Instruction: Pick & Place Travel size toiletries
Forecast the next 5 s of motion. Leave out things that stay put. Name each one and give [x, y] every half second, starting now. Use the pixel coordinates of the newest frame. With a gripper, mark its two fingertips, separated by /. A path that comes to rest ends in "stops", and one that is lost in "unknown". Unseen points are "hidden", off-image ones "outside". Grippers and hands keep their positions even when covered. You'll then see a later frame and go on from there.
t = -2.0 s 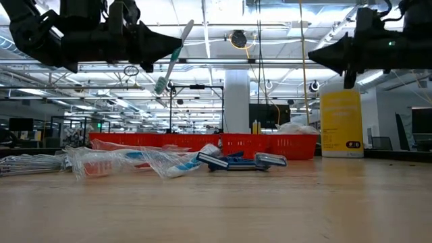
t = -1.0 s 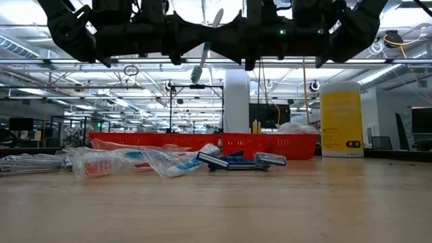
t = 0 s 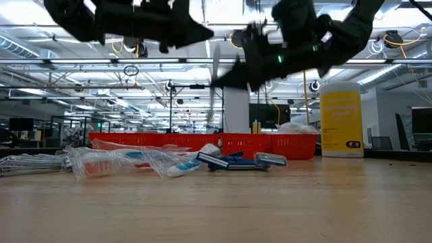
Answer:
green and white toothbrush: [213, 84] [239, 101] [250, 124] hidden hidden hidden hidden hidden hidden hidden hidden
wrapped blue toothbrush: [138, 154] [138, 154] [138, 154] [138, 154] [138, 154] [138, 154] [138, 155] [153, 136] [185, 65] [205, 36] [209, 32]
wrapped red toothbrush: [115, 164] [115, 164] [115, 164] [115, 164] [115, 164] [115, 164] [114, 165] [103, 164] stops
wrapped blue toothbrush: [187, 163] [187, 163] [187, 163] [187, 163] [187, 163] [187, 163] [187, 163] [216, 163] [226, 164] stops
blue disposable razor: [215, 163] [215, 163] [215, 163] [215, 163] [215, 163] [215, 163] [215, 163] [247, 173] [268, 175] stops
blue razor with clear cap: [262, 162] [262, 162] [262, 162] [262, 162] [262, 162] [262, 162] [262, 162] [320, 165] [362, 167] [369, 167] [369, 167]
blue disposable razor: [236, 159] [236, 159] [236, 159] [236, 159] [236, 159] [236, 159] [236, 159] [264, 161] [279, 162] stops
blue disposable razor: [243, 165] [243, 165] [243, 165] [243, 165] [243, 165] [243, 165] [243, 165] [273, 167] [279, 167] stops
robot's left gripper: [209, 36]/[212, 33] [192, 59]/[200, 55] [190, 71]/[198, 68] [189, 73]/[197, 70] [188, 87]/[194, 82] [168, 125]/[170, 118] [149, 167]/[152, 164] [150, 146]/[151, 145] [179, 69]/[179, 69] [205, 43]/[205, 43] [206, 43]/[206, 42]
robot's right gripper: [211, 96]/[211, 97] [237, 109]/[238, 109] [248, 126]/[249, 126] [246, 125]/[249, 126] [228, 98]/[233, 102] [222, 73]/[224, 78] [222, 73]/[224, 79] [226, 81]/[228, 86] [226, 76]/[227, 81] [216, 43]/[216, 52] [216, 22]/[216, 32]

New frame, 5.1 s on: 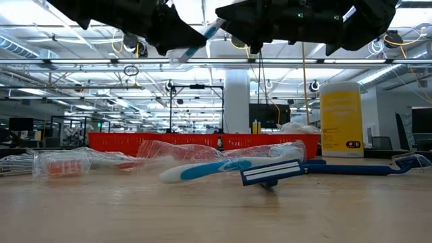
wrapped blue toothbrush: [209, 32] [220, 47] [231, 77] [240, 96] [248, 111] [230, 130] [226, 134] stops
wrapped red toothbrush: [100, 163] [100, 163] [100, 163] [100, 163] [100, 163] [100, 163] [100, 163] [100, 163] [110, 158] [135, 145] [202, 49]
robot's left gripper: [208, 43]/[208, 43] [218, 45]/[219, 42] [199, 31]/[205, 25] [189, 63]/[195, 60] [187, 68]/[192, 66] [186, 70]/[192, 67] [165, 116]/[168, 109] [109, 144]/[107, 136] [93, 184]/[92, 183] [123, 147]/[123, 147] [195, 62]/[195, 62]
robot's right gripper: [216, 23]/[216, 31] [216, 42]/[216, 42] [221, 83]/[221, 83] [240, 110]/[240, 110] [239, 116]/[241, 116] [236, 111]/[243, 111] [223, 83]/[227, 86] [221, 79]/[225, 83] [224, 85]/[226, 88] [229, 66]/[230, 70] [262, 64]/[260, 69]

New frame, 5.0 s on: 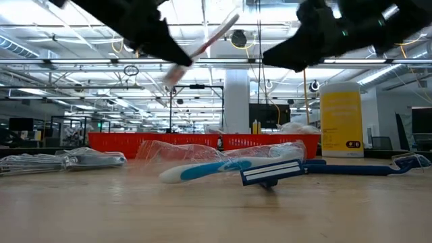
wrapped red toothbrush: [202, 49] [223, 51] [225, 51] [226, 54] [235, 77] [244, 99] [248, 115] [239, 125] [226, 133] [227, 134] [233, 135]
robot's left gripper: [195, 62]/[195, 62] [221, 67]/[221, 67] [222, 63]/[222, 63] [221, 66]/[222, 63] [217, 59]/[225, 56] [206, 74]/[214, 74] [205, 77]/[212, 77] [204, 79]/[212, 78] stops
robot's right gripper: [262, 64]/[260, 69] [230, 48]/[230, 56] [214, 58]/[216, 64] [217, 65]/[217, 65] [226, 92]/[227, 93] [243, 122]/[244, 122] [244, 130]/[246, 130] [232, 114]/[240, 117] [213, 126]/[218, 128] [217, 132]/[222, 131] [225, 134]/[230, 133]

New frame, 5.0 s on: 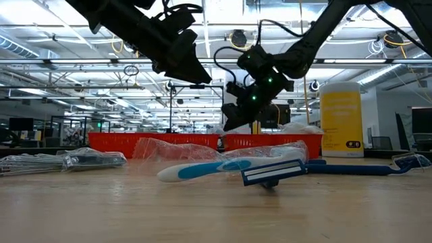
wrapped blue toothbrush: [227, 164] [227, 164] [227, 164] [210, 156] [190, 147] [184, 24] [200, 36] [225, 48] [230, 49] [234, 50] [241, 74]
blue disposable razor: [271, 175] [271, 175] [271, 175] [262, 176] [252, 176] [231, 175] stops
blue disposable razor: [278, 167] [278, 167] [278, 167] [272, 166] [265, 165] [251, 164] stops
robot's left gripper: [203, 81]/[210, 80] [211, 84]/[216, 78] [217, 106]/[217, 103] [208, 163]/[215, 167] [194, 182]/[196, 185] [174, 39]/[174, 39] [202, 49]/[202, 49] [227, 60]/[227, 59] [235, 58]/[235, 58] [235, 60]/[235, 58] [216, 54]/[221, 49]
robot's right gripper: [225, 134]/[230, 133] [229, 92]/[230, 93] [258, 74]/[256, 76] [267, 56]/[264, 60] [271, 52]/[267, 57] [270, 60]/[267, 64] [254, 64]/[255, 67] [228, 56]/[230, 62] [226, 57]/[228, 60] [228, 59]/[229, 59] [234, 89]/[235, 89]

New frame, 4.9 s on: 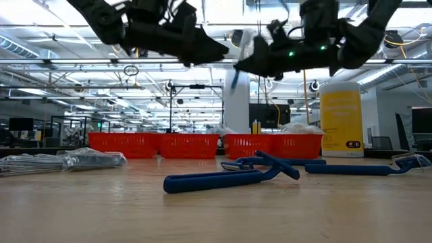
wrapped blue toothbrush: [240, 62] [244, 104] [247, 116] [245, 125] [243, 133] [242, 137] stops
blue razor with clear cap: [369, 167] [369, 167] [369, 167] [369, 167] [369, 167] [369, 167] [379, 168] [380, 165] [350, 131] [251, 38] [248, 37]
robot's left gripper: [223, 56]/[227, 50] [194, 81]/[202, 80] [193, 83]/[200, 82] [192, 84]/[199, 84] [191, 86]/[198, 86] [191, 87]/[198, 85] [190, 87]/[199, 85] [188, 92]/[197, 89] [199, 99]/[208, 96] [221, 65]/[226, 57] [230, 27]/[232, 15]
robot's right gripper: [235, 76]/[235, 76] [244, 117]/[245, 117] [244, 121]/[247, 122] [244, 120]/[251, 122] [246, 105]/[251, 108] [324, 120]/[311, 124] [376, 179]/[356, 177] [385, 193]/[378, 192] [314, 127]/[313, 126] [248, 43]/[248, 43] [238, 51]/[238, 51]

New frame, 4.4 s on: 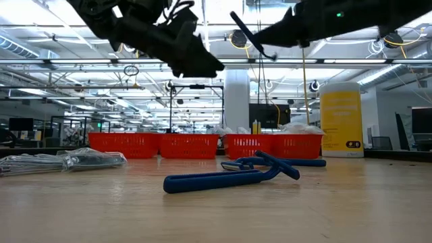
blue razor with clear cap: [252, 38] [248, 37] [245, 36] [242, 37] [242, 42] [226, 65] [198, 100] hidden hidden hidden hidden
blue disposable razor: [281, 162] [281, 162] [281, 162] [281, 162] [281, 162] [281, 162] [281, 162] [281, 162] [281, 162] [281, 162] [281, 141]
robot's left gripper: [218, 73]/[224, 67] [230, 25]/[232, 12] [229, 29]/[233, 18] [238, 31]/[243, 20] [241, 23]/[241, 22] [216, 44]/[217, 44] [191, 103]/[192, 104] [184, 114]/[188, 119] [186, 110]/[193, 115] [189, 107]/[198, 111] [191, 107]/[199, 110]
robot's right gripper: [250, 49]/[250, 49] [241, 55]/[241, 55] [239, 46]/[239, 47] [238, 47]/[238, 48] [238, 49]/[238, 49] [238, 51]/[240, 58] [239, 54]/[241, 62] [239, 58]/[241, 65] [271, 122]/[269, 122] [303, 175]/[301, 170] [311, 183]/[310, 182]

